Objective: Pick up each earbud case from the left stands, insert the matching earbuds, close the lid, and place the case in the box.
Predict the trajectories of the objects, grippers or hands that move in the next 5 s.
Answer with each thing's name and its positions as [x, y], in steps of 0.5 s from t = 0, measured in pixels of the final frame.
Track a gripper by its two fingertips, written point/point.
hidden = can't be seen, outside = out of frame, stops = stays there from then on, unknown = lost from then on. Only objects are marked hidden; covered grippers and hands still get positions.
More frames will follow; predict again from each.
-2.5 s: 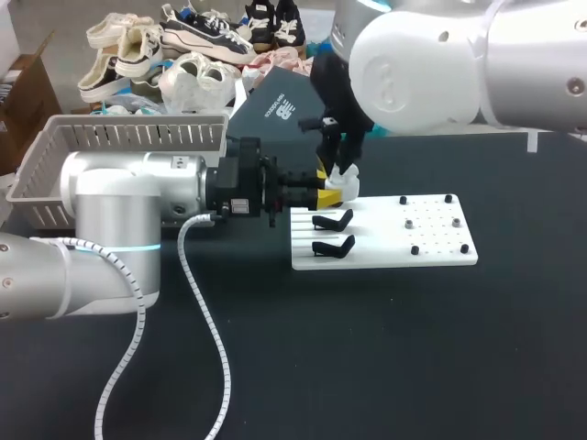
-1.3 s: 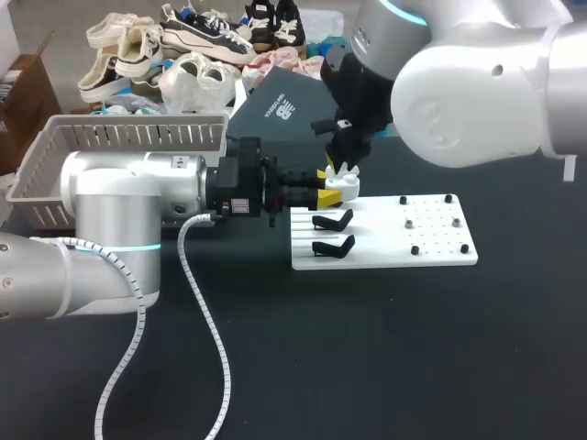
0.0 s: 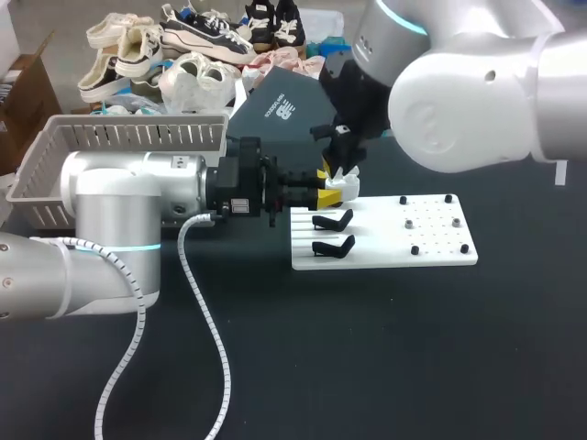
white earbud case: [342, 182] [342, 182] [342, 182] [342, 182] [342, 182] [342, 182] [342, 182] [342, 182] [342, 184] [332, 184] [284, 175]
robot's left gripper: [339, 184]/[340, 195] [339, 184]/[340, 195] [339, 184]/[340, 195] [339, 184]/[340, 195] [339, 184]/[340, 195] [339, 184]/[340, 195] [339, 184]/[340, 195] [339, 184]/[340, 195] [339, 184]/[340, 195] [336, 181]/[337, 191] [284, 159]/[288, 169]
robot's right gripper: [333, 173]/[341, 171] [333, 173]/[340, 171] [332, 175]/[340, 173] [328, 178]/[340, 174] [323, 177]/[343, 171] [333, 173]/[357, 166] [340, 146]/[395, 146] [342, 153]/[397, 153] [348, 161]/[404, 159] [351, 152]/[408, 151] [371, 157]/[427, 156]

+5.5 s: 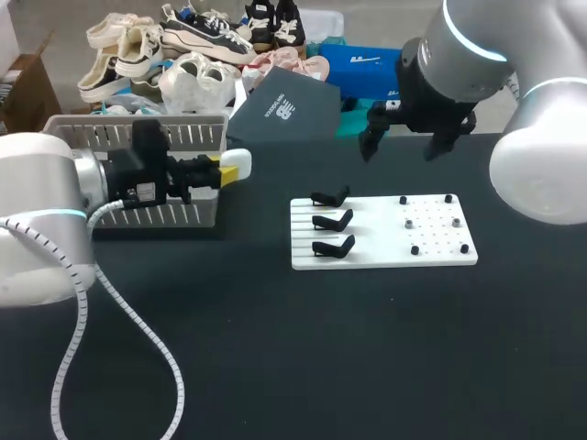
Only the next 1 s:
white earbud case: [236, 165] [216, 178] [196, 191]
robot's left gripper: [231, 166]/[237, 173] [194, 165]/[203, 170] [174, 167]/[186, 172]

